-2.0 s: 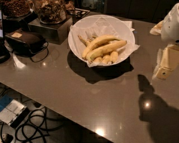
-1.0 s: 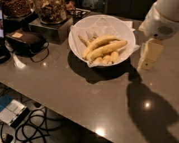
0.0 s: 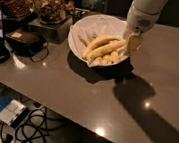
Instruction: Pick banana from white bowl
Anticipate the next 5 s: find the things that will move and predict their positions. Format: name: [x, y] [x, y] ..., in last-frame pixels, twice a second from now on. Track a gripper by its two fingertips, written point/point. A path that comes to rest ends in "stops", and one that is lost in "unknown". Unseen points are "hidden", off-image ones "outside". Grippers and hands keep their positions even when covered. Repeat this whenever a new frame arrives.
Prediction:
robot gripper: [128, 56]/[125, 38] [123, 50]/[121, 43] [116, 49]/[115, 42] [114, 47]/[112, 40] [115, 46]/[113, 39] [114, 47]/[112, 40] [110, 49]/[108, 41] [109, 50]/[106, 41] [108, 50]/[106, 42] [107, 51]/[105, 43] [108, 55]/[104, 42]

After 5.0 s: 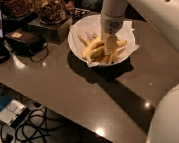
yellow banana: [106, 49] [106, 49] [106, 49] [106, 49] [106, 49] [106, 50] [106, 50] [106, 47] [104, 38] [102, 37] [103, 38]
robot gripper: [108, 55]/[104, 42] [108, 55]/[104, 42] [107, 55]/[104, 43] [108, 56]/[104, 44] [109, 58]/[105, 44] [108, 55]/[106, 47] [107, 54]/[105, 47] [107, 52]/[105, 44] [105, 43]/[104, 35] [103, 42]/[102, 35] [103, 44]/[102, 35]

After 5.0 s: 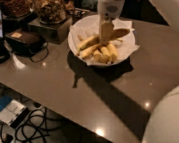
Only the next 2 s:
yellow banana: [103, 38] [97, 35] [95, 37] [91, 37] [86, 37]
robot gripper: [103, 44]/[102, 35] [99, 40]/[98, 32] [97, 42]/[96, 34] [93, 43]/[92, 34] [88, 43]/[88, 34]

